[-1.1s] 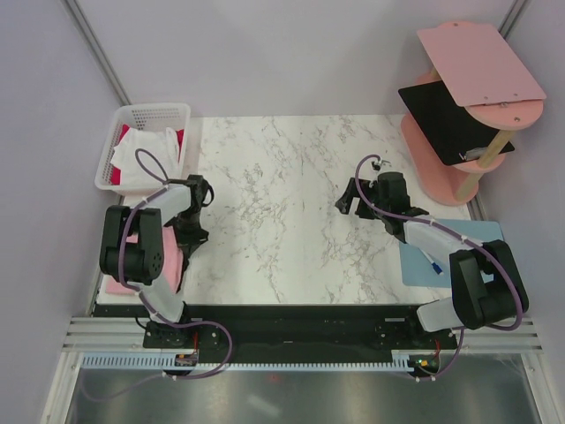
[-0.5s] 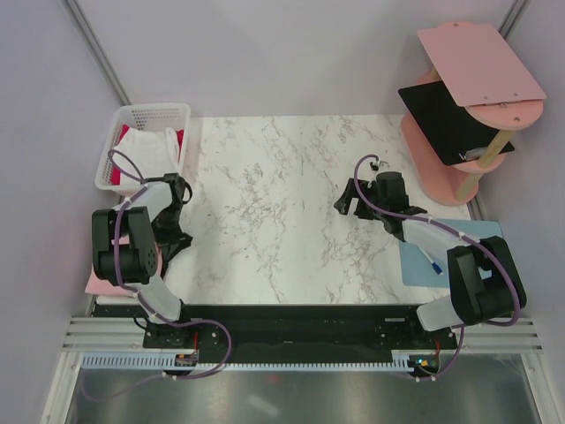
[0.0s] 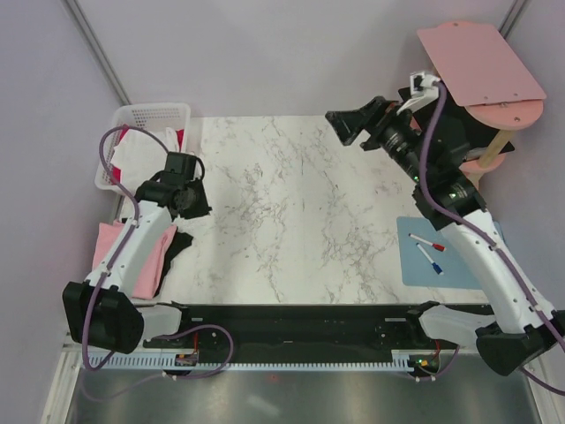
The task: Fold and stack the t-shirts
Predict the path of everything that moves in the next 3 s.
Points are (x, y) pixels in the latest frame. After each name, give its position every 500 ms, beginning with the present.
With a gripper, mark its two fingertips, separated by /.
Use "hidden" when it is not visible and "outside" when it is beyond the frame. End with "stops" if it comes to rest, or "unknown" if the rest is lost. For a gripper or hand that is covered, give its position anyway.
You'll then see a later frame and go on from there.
robot's left gripper: (204, 213)/(207, 212) (219, 218)/(237, 216) (220, 222)/(239, 221) (218, 220)/(241, 219) (212, 182)/(240, 178) (159, 152)/(183, 139) (165, 155)/(186, 143)
robot's right gripper: (328, 113)/(353, 113) (343, 92)/(363, 99) (338, 93)/(357, 101) (330, 92)/(349, 99) (323, 145)/(351, 147) (326, 182)/(352, 183) (325, 180)/(352, 180)

